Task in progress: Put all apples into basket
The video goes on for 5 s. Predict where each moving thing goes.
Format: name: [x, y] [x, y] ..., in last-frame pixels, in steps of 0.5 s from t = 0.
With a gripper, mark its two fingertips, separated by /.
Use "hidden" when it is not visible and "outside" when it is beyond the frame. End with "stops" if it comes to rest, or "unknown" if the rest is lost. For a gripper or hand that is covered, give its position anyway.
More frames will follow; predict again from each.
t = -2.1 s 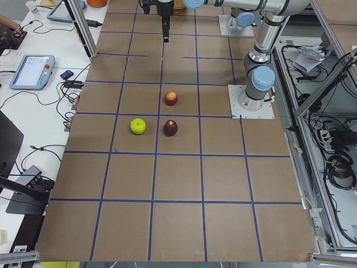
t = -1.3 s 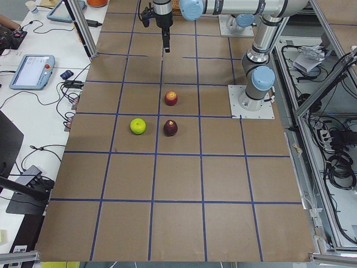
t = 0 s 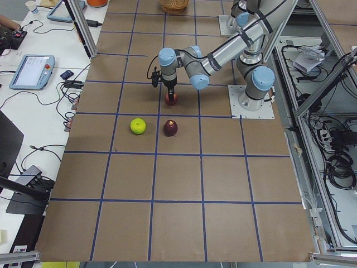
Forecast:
red-yellow apple: [171, 98] [169, 89] [166, 80] [164, 65] [162, 50] [161, 50] [160, 51] [160, 51] [160, 51] [160, 51] [156, 31]
robot's left gripper: [172, 100]/[172, 88] [172, 105]/[172, 93] [169, 98]/[168, 89] [164, 66]/[164, 57] [162, 55]/[161, 47] [158, 55]/[157, 44] [151, 64]/[150, 52] [157, 98]/[157, 86] [167, 124]/[168, 111] [168, 130]/[170, 116] [170, 135]/[170, 122]
robot's right gripper: outside outside outside outside outside outside outside [159, 30]/[161, 22] [158, 49]/[159, 41] [159, 57]/[160, 49] [156, 48]/[156, 41]

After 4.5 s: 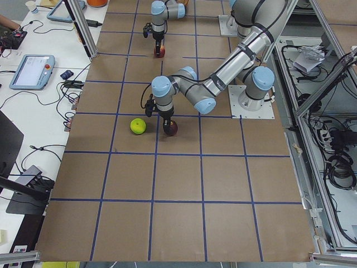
red-yellow apple: [160, 51] [156, 29] [153, 13] hidden hidden hidden hidden hidden hidden hidden hidden
dark red apple: [170, 128] [170, 128] [169, 122] [163, 102] [161, 77] [162, 52] [160, 53] [159, 53] hidden hidden hidden
robot's left gripper: [169, 131]/[170, 117] [170, 136]/[170, 122] [170, 136]/[170, 123] [165, 119]/[165, 107] [160, 77]/[160, 67] [163, 58]/[161, 48] [161, 59]/[159, 49] [159, 58]/[158, 47] [152, 63]/[150, 50] [147, 92]/[146, 79] [139, 116]/[142, 103]
robot's right gripper: [159, 57]/[160, 49] [155, 46]/[156, 39] [155, 10]/[155, 3] outside outside outside outside [166, 1]/outside [162, 18]/[163, 12] [161, 37]/[163, 31] [160, 48]/[163, 42]

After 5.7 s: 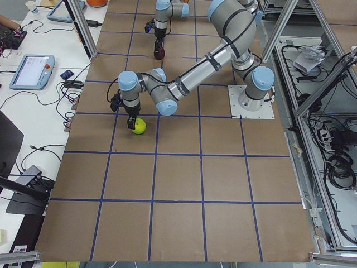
dark red apple: [159, 53] [158, 38] [158, 24] [157, 9] hidden hidden hidden hidden hidden hidden hidden
green apple: [138, 126] [137, 122] [136, 117] [135, 113] [143, 76] [150, 53] [153, 53] [155, 53] stops
robot's left gripper: [134, 129]/[137, 115] [134, 130]/[138, 117] [136, 132]/[139, 119] [133, 121]/[136, 110] [141, 77]/[143, 67] [152, 54]/[152, 44] [157, 57]/[156, 48] [156, 56]/[155, 46] [150, 53]/[149, 42] [155, 47]/[158, 36] [165, 39]/[167, 28]
robot's right gripper: [158, 56]/[161, 49] [158, 58]/[160, 51] [155, 45]/[157, 39] [157, 17]/[157, 11] [166, 1]/outside outside outside outside outside [160, 12]/[159, 6] [153, 35]/[155, 28]

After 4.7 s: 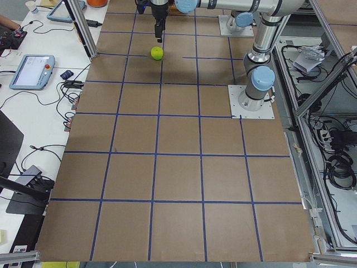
green apple: [157, 53] [157, 53] [157, 53] [157, 53] [157, 53] [155, 41] [153, 30] hidden hidden hidden hidden
robot's left gripper: [160, 42]/[163, 31] [166, 40]/[167, 30] stops
robot's right gripper: [157, 21]/[157, 15] [153, 41]/[155, 34] [153, 48]/[156, 41] [154, 55]/[156, 48] [156, 58]/[158, 51] [155, 55]/[156, 48] [153, 27]/[154, 21] [163, 8]/[162, 2] [171, 3]/outside [170, 2]/outside outside

